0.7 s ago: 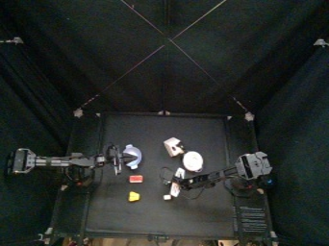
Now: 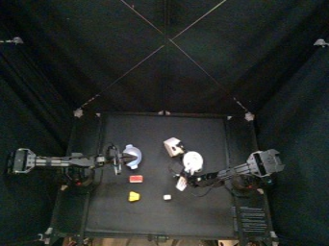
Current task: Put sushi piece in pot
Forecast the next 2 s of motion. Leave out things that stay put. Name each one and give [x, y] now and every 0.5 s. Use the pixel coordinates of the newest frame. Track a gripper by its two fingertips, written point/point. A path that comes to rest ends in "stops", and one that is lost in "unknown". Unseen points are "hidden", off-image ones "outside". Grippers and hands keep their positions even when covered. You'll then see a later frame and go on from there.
robot's right gripper: [174, 178]/[177, 172] [181, 173]/[186, 168] [189, 167]/[193, 163] [188, 167]/[196, 161] [189, 167]/[197, 161]

